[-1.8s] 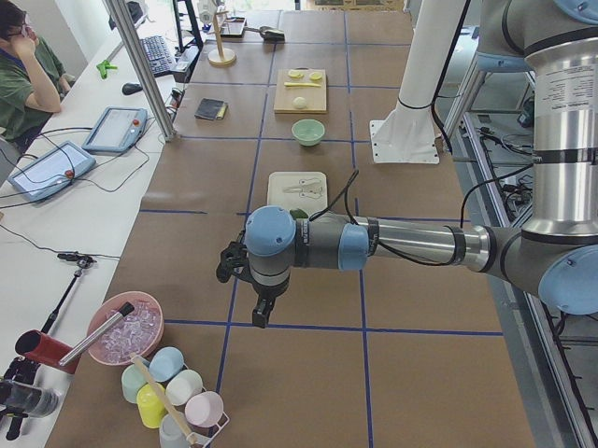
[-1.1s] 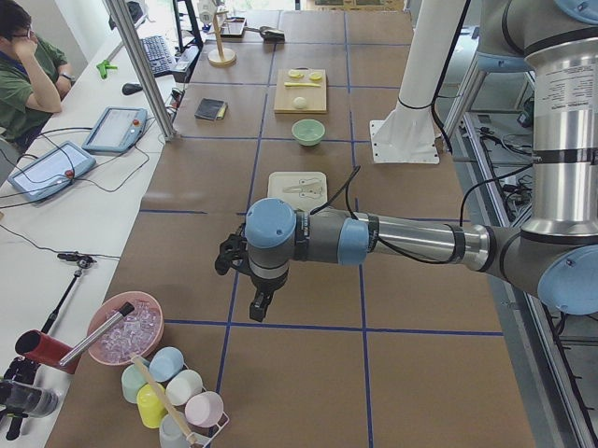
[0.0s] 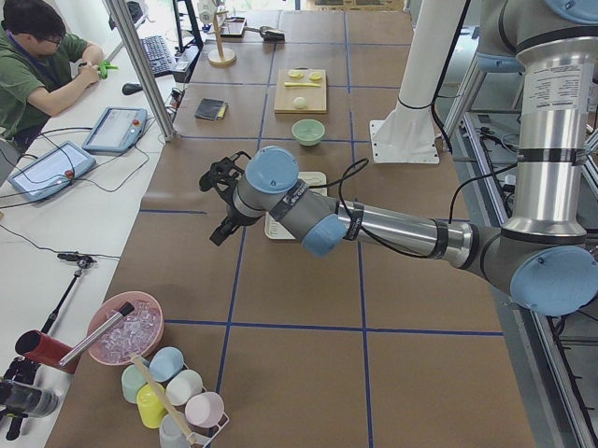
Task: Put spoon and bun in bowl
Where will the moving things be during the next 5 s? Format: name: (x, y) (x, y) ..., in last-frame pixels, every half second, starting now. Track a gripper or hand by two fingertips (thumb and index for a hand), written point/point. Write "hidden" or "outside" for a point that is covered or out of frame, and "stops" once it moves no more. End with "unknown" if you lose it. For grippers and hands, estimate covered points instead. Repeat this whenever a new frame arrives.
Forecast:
white spoon: hidden hidden (301, 189) (301, 189) (301, 189) (301, 189) (301, 189) (301, 184) (301, 180) (299, 162) (297, 138)
robot's left gripper: (219, 239)/(244, 215) (227, 200)/(246, 179) (254, 192)/(267, 172) (277, 194)/(282, 175) (293, 189)/(293, 177) (290, 193)/(290, 183) (293, 193)/(293, 183) (295, 191)/(295, 183) (295, 186)/(295, 185) (294, 163)/(294, 162) (292, 135)/(291, 134)

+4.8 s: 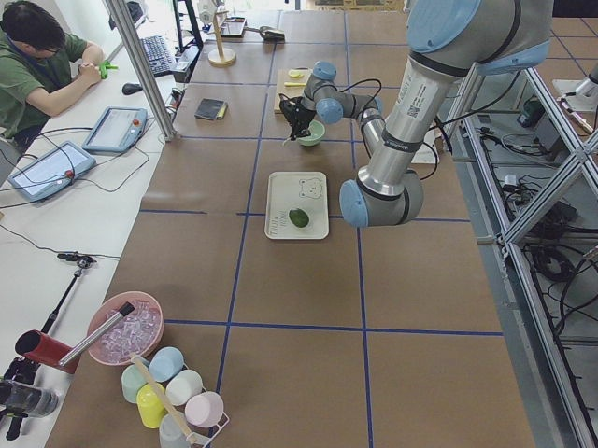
hand on the right: (90, 63)/(81, 65) (90, 63)/(81, 66) (90, 63)/(81, 66) (90, 63)/(81, 66) (89, 67)/(80, 74) (87, 75)/(79, 88) stops
robot's left gripper: (293, 141)/(292, 139) (294, 134)/(294, 133) (300, 138)/(295, 126) (284, 138)/(286, 121) (237, 173)/(252, 157) (225, 259)/(244, 236) (259, 321)/(271, 290) (267, 325)/(277, 293) stops
robot's right gripper: (290, 6)/outside (290, 6)/outside (289, 5)/outside (287, 13)/(281, 7) (283, 26)/(277, 21) (283, 45)/(279, 40) (292, 62)/(288, 54) (299, 82)/(295, 72) (304, 99)/(299, 87) (303, 106)/(299, 96) (302, 104)/(301, 102)

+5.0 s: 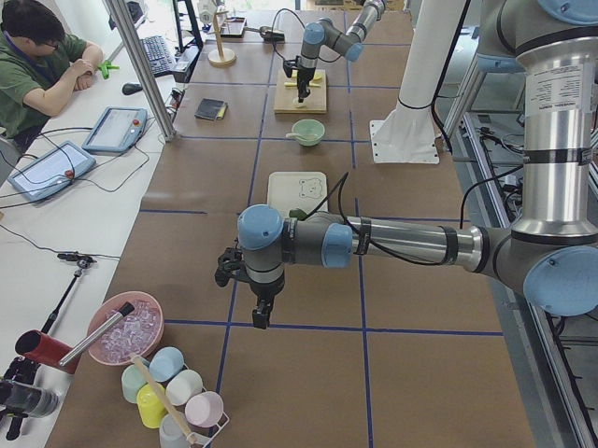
white bun: (300, 103) (304, 113) (308, 123) (312, 133) stops
robot's right gripper: (302, 104)/(301, 102) (305, 108)/(305, 107) (315, 122)/(315, 119) (312, 121)/(311, 110) (290, 91)/(287, 79) (272, 45)/(266, 35) (283, 15)/(276, 6) (300, 4)/outside (303, 8)/(301, 1) stops

